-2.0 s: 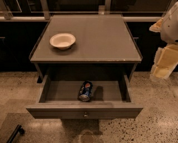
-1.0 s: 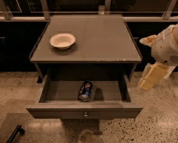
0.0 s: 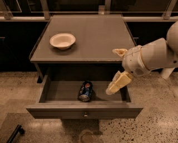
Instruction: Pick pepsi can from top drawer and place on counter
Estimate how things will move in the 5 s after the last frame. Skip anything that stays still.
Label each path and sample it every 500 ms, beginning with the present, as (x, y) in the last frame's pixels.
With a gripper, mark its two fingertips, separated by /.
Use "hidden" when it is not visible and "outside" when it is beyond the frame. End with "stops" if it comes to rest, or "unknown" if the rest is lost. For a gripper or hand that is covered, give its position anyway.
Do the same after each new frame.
robot gripper with yellow fingers: (108, 93)/(113, 51) (104, 98)/(112, 58) (97, 101)/(106, 65) (94, 101)/(103, 67) (89, 103)/(99, 73) (84, 105)/(94, 78) (79, 103)/(91, 78) (78, 101)/(90, 78) (76, 97)/(91, 76) (74, 94)/(91, 75) (72, 93)/(92, 76)

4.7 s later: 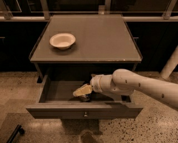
robot gripper with yellow fingers: (74, 94)/(92, 75) (71, 93)/(92, 77) (70, 91)/(93, 78) (70, 90)/(93, 78) (69, 90)/(93, 78) (69, 90)/(93, 79) (70, 91)/(93, 80) (71, 91)/(94, 81) (74, 89)/(92, 82) (76, 88)/(90, 83) (76, 87)/(90, 83)

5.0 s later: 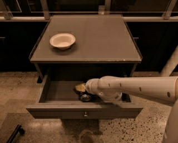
blue pepsi can: (86, 91) (87, 90) (88, 90) (93, 89) (108, 88) (123, 86) (127, 84) (127, 80) (127, 78) (126, 79) (125, 80)
robot gripper with yellow fingers: (76, 87)/(90, 83) (76, 86)/(89, 81) (77, 86)/(88, 80) (83, 84)/(91, 78) (97, 81)/(105, 75) (112, 79)/(118, 73) (117, 76)/(122, 71) (116, 72)/(122, 67) (117, 70)/(123, 66) (116, 71)/(122, 66) (116, 72)/(121, 67)

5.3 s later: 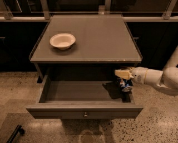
blue pepsi can: (124, 80) (130, 88) (137, 92) (141, 76) (143, 68) (137, 63) (129, 51) (123, 42) (118, 38) (118, 39) (117, 39)
robot gripper with yellow fingers: (115, 72)/(121, 68) (119, 78)/(125, 74) (126, 80)/(132, 75) (129, 64)/(136, 59) (131, 57)/(138, 51) (125, 52)/(132, 47) (118, 40)/(124, 36) (112, 31)/(119, 28) (108, 28)/(115, 26) (108, 29)/(115, 27) (107, 30)/(115, 26)

